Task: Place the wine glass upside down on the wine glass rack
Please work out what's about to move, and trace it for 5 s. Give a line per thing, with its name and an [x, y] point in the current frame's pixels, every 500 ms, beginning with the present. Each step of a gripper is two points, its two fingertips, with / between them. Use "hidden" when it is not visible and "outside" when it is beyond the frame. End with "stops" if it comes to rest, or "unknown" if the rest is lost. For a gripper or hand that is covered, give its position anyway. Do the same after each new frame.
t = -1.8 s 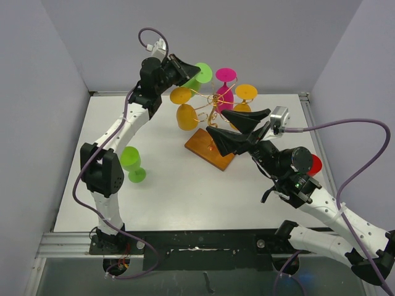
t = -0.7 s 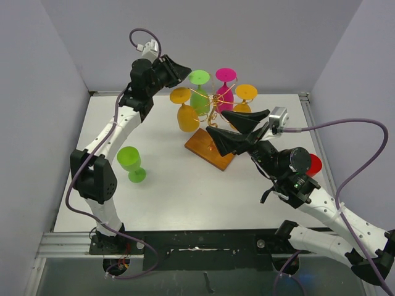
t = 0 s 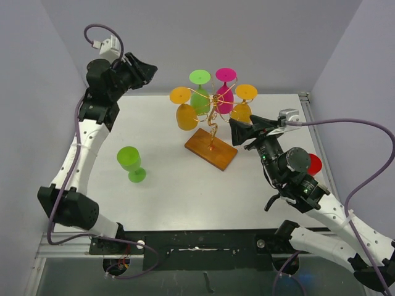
red wine glass: [305, 170] [305, 170] [305, 170] [305, 170] [304, 168] [299, 156] [298, 115] [288, 84] [235, 87] [179, 99] [171, 102]
robot's left gripper: [150, 69]/[155, 67] [135, 121]/[143, 121] [135, 126]/[143, 127] [135, 128]/[143, 128] [134, 127]/[142, 128] [133, 127]/[141, 127] [136, 123]/[144, 124] [145, 108]/[153, 109] [156, 101]/[161, 101] [146, 111]/[149, 109] [147, 109]/[146, 105]
robot's right gripper: [233, 117]/[250, 115] [287, 121]/[305, 130] [312, 144]/[322, 152] [299, 156]/[305, 160] [300, 157]/[300, 157] [301, 145]/[301, 145] [305, 108]/[305, 108] [297, 89]/[297, 89] [251, 91]/[251, 91] [183, 109]/[183, 109] [180, 107]/[180, 107]

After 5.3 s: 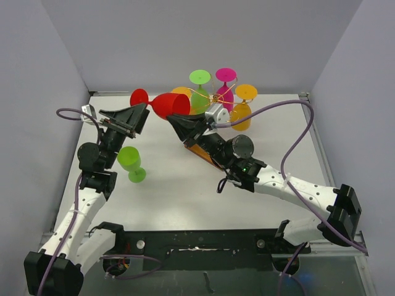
red wine glass: [164, 105] [157, 109] [155, 113] [154, 115] [153, 120] [151, 124] [149, 131] [153, 137] [154, 139] [154, 140] [161, 140]
robot's left gripper: [147, 108]/[144, 103] [144, 109]/[140, 103] [142, 108]/[140, 104] [141, 107]/[140, 105] [138, 105]/[138, 105] [135, 107]/[135, 107] [145, 114]/[145, 114] [155, 125]/[155, 125] [156, 128]/[156, 128] [157, 129]/[157, 129] [155, 129]/[156, 131]
robot's right gripper: [169, 114]/[169, 114] [161, 120]/[161, 120] [160, 123]/[160, 123] [161, 132]/[161, 132] [161, 140]/[163, 137] [171, 141]/[178, 131] [169, 130]/[181, 119] [157, 126]/[170, 115] [160, 123]/[172, 117] [160, 123]/[164, 121] [159, 123]/[159, 123]

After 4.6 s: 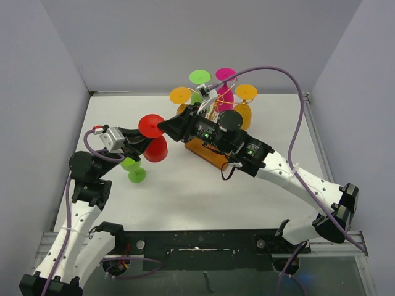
red wine glass: [154, 140] [161, 139] [169, 139] [187, 140] [205, 134] [213, 130] [216, 127] [213, 126] [208, 126] [201, 125] [202, 126]
robot's left gripper: [157, 129]/[157, 129] [155, 129]/[157, 132] [149, 130]/[158, 140] [146, 131]/[156, 141] stops
robot's right gripper: [160, 123]/[163, 122] [159, 123]/[159, 123] [164, 124]/[164, 124] [187, 124]/[187, 124] [210, 116]/[210, 116] [218, 113]/[218, 113] [219, 111]/[219, 111] [214, 109]/[214, 109] [209, 108]/[209, 108] [203, 108]/[203, 108] [204, 110]/[204, 110]

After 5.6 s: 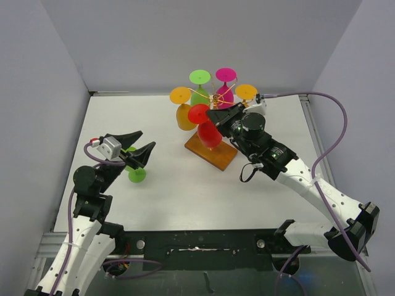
green wine glass: [131, 163] [131, 163] [131, 163] [131, 163] [131, 163] [131, 162] [128, 152] [119, 123] [119, 97] [138, 77] [168, 72]
robot's left gripper: [143, 132]/[153, 140] [143, 132]/[153, 140] [138, 130]/[150, 137] [130, 130]/[143, 132] [133, 151]/[141, 148] [138, 155]/[140, 154] [134, 147]/[134, 147] [124, 123]/[124, 123] [121, 109]/[121, 109] [126, 85]/[126, 85] [169, 83]/[169, 83]
robot's right gripper: [209, 111]/[209, 111] [211, 112]/[212, 113] [216, 108]/[221, 115] [232, 104]/[239, 112] [236, 103]/[245, 108] [236, 103]/[245, 109] [235, 102]/[244, 108] [217, 102]/[228, 104] [210, 101]/[219, 100] [201, 96]/[203, 96] [203, 90]/[202, 92]

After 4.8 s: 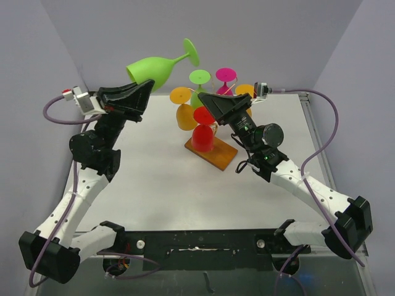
green wine glass: [159, 70] [184, 76] [191, 81] [193, 85] [196, 89] [198, 94] [223, 97] [239, 125] [249, 138] [246, 140] [244, 139]
robot's left gripper: [151, 79]/[151, 79] [179, 89]/[179, 89] [184, 92]/[184, 92] [188, 99]/[188, 99] [187, 104]/[187, 104] [190, 109]/[190, 109] [185, 111]/[189, 120] [179, 107]/[184, 113] [202, 108]/[205, 110] [221, 119]/[224, 117] [238, 126]/[240, 124]
robot's right gripper: [200, 93]/[200, 94] [211, 83]/[209, 86] [214, 80]/[211, 82] [211, 79]/[209, 81] [211, 79]/[210, 80] [214, 81]/[214, 81] [242, 81]/[242, 80] [246, 113]/[247, 111] [251, 130]/[252, 128] [245, 131]/[247, 130] [242, 131]/[244, 130]

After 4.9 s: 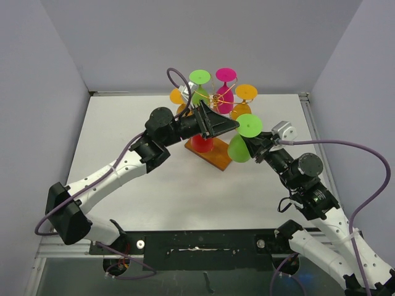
green wine glass: [244, 139] [245, 138] [247, 136] [249, 126] [245, 124] [240, 122] [236, 119] [230, 115] [227, 116] [224, 124] [225, 126]
robot's left gripper: [235, 125]/[238, 123] [239, 124]/[240, 123] [240, 123]/[240, 123] [239, 116]/[239, 116] [239, 108]/[239, 108] [236, 107]/[236, 107] [233, 106]/[233, 106] [228, 102]/[228, 102] [224, 104]/[224, 104] [220, 111]/[220, 111] [220, 113]/[220, 113]
robot's right gripper: [243, 131]/[245, 130] [242, 131]/[244, 130] [241, 132]/[248, 128] [247, 142]/[259, 135] [251, 145]/[263, 137] [254, 145]/[267, 137] [255, 144]/[268, 137] [256, 144]/[269, 136] stops

